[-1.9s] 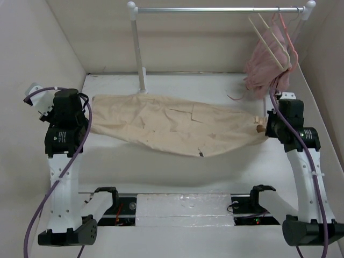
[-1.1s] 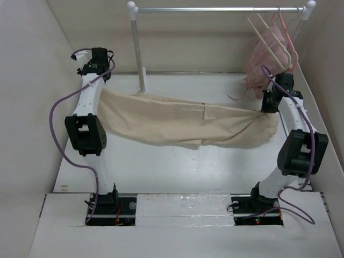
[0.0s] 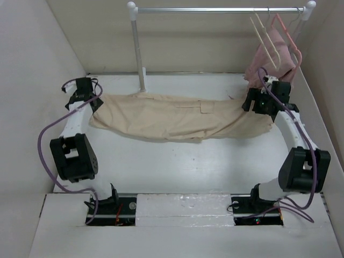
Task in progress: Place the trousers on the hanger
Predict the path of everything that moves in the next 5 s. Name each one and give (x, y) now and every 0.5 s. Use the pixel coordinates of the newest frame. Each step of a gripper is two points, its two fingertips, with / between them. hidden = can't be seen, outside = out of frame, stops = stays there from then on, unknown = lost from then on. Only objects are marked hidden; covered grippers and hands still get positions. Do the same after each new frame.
beige trousers: (179, 117) (179, 117) (179, 117) (179, 117) (182, 122) (181, 137) (179, 145) (173, 146) (172, 146) (172, 144) (181, 142)
cream plastic hanger: (267, 41) (256, 37) (254, 40) (261, 41) (262, 40) (260, 41) (257, 41) stops
robot's left gripper: (84, 117)/(95, 107) (100, 133)/(104, 126) (102, 128)/(106, 118) (104, 125)/(105, 123) (99, 129)/(100, 128) (90, 143)/(91, 142) (88, 135)/(96, 124) (149, 133)/(160, 129) (168, 138)/(178, 136) (168, 139)/(178, 137) (161, 141)/(169, 140)
robot's right gripper: (243, 106)/(257, 109) (229, 128)/(233, 128) (223, 134)/(231, 133) (244, 131)/(256, 140) (255, 134)/(255, 134) (264, 148)/(264, 148) (264, 145)/(279, 156) (262, 141)/(274, 152) (259, 139)/(271, 149) (259, 132)/(270, 141) (270, 139)/(270, 139)

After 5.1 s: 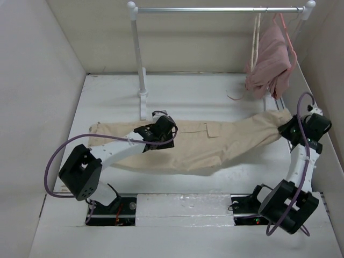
beige trousers: (185, 142) (192, 142) (171, 143) (154, 147) stops
cream plastic hanger: (255, 41) (259, 41) (261, 40) (261, 40) (262, 39) (262, 39) (262, 39) (261, 40) (256, 39) (251, 38) (249, 41)
robot's left gripper: (163, 145)/(171, 144) (196, 157)/(203, 159) (110, 93)/(118, 88) (89, 79)/(99, 73) (120, 122)/(129, 119) (129, 144)/(137, 141) (134, 116)/(141, 114) (171, 114)/(172, 114) (175, 125)/(177, 125) (175, 127)/(177, 127) (174, 127)/(179, 127)
robot's right gripper: (280, 128)/(280, 128) (266, 104)/(266, 104) (182, 105)/(182, 105) (107, 148)/(117, 137) (167, 134)/(167, 134) (198, 170)/(198, 170) (195, 130)/(198, 127) (281, 16)/(284, 15) (272, 39)/(285, 34) (262, 51)/(265, 50) (258, 47)/(259, 47)

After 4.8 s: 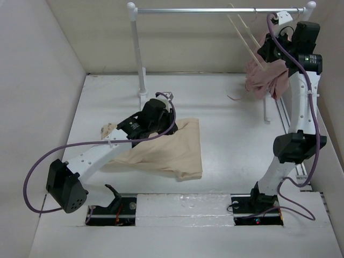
cream plastic hanger: (248, 38) (251, 46) (244, 61) (223, 86) (216, 99) (213, 103) (212, 128) (209, 143) (201, 148) (198, 149) (196, 148)
robot's left gripper: (175, 128)/(178, 128) (175, 123)/(182, 124) (191, 90)/(201, 91) (217, 95)/(229, 95) (213, 98)/(224, 97) (217, 101)/(219, 100) (207, 129)/(208, 129) (203, 144)/(204, 144) (196, 145)/(197, 144) stops
robot's right gripper: (258, 50)/(259, 50) (266, 41)/(266, 41) (256, 76)/(256, 76) (235, 103)/(236, 103) (228, 110)/(229, 110) (222, 116)/(223, 116) (223, 133)/(225, 132) (209, 150)/(210, 150) (200, 148)/(203, 146) (197, 151)/(202, 148) (197, 146)/(197, 146)

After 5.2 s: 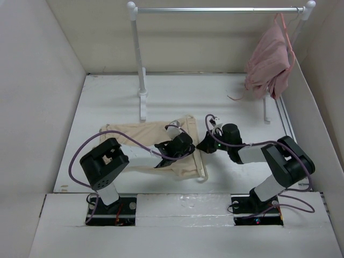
beige trousers: (153, 147) (161, 148) (166, 149) (168, 149) (171, 147) (182, 143) (179, 143) (180, 140) (182, 135) (187, 134) (188, 120)
cream plastic hanger: (196, 148) (195, 150) (194, 150) (193, 151) (190, 150) (181, 147) (180, 144) (182, 137) (187, 127) (193, 123) (188, 113)
robot's left gripper: (193, 147)/(194, 146) (194, 148)/(195, 147) (193, 150)/(194, 149) (192, 149)/(193, 149) (188, 147)/(189, 146) (179, 145)/(180, 145) (179, 142)/(180, 142) (182, 136)/(184, 136) (186, 120)/(187, 120) (191, 120)/(192, 120) (189, 117)/(191, 117)
robot's right gripper: (196, 146)/(196, 146) (203, 145)/(203, 145) (217, 138)/(217, 138) (201, 136)/(209, 132) (207, 135)/(207, 135) (220, 134)/(223, 133) (223, 143)/(227, 142) (215, 163)/(215, 163) (204, 135)/(211, 128) (178, 147)/(185, 138) (183, 139)/(184, 139)

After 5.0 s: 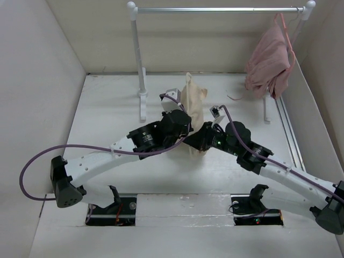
beige trousers: (188, 120) (199, 106) (207, 89) (244, 66) (245, 58) (256, 53) (257, 53) (256, 54) (252, 61) (251, 68) (249, 65)
cream plastic hanger: (188, 113) (195, 95) (207, 73) (247, 46) (258, 38) (272, 35) (275, 35) (277, 35) (274, 40) (270, 42) (268, 42)
robot's left gripper: (189, 118)/(191, 118) (191, 99)/(205, 97) (171, 71)/(191, 67) (169, 109)/(186, 107) (162, 124)/(178, 121) (163, 124)/(179, 122) (163, 125)/(179, 123) (163, 125)/(178, 122) (161, 127)/(175, 123) (163, 128)/(178, 124) (165, 127)/(183, 124)
robot's right gripper: (183, 140)/(184, 139) (188, 126)/(190, 125) (201, 98)/(203, 98) (229, 63)/(229, 64) (246, 44)/(246, 45) (257, 39)/(256, 40) (259, 39)/(259, 41) (258, 33)/(258, 34) (261, 32)/(259, 39) (273, 34)/(279, 45) (277, 56)/(295, 65)

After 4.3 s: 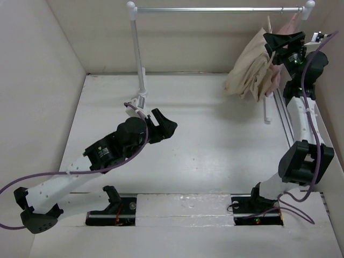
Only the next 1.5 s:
beige trousers: (251, 69) (250, 66) (249, 63) (249, 63)
robot's left gripper: (162, 128)/(176, 124) (165, 127)/(181, 124) (166, 125)/(187, 123) (160, 119)/(182, 116)
robot's right gripper: (267, 33)/(268, 43) (276, 49)/(291, 58) (281, 57)/(302, 64) (248, 104)/(268, 102)

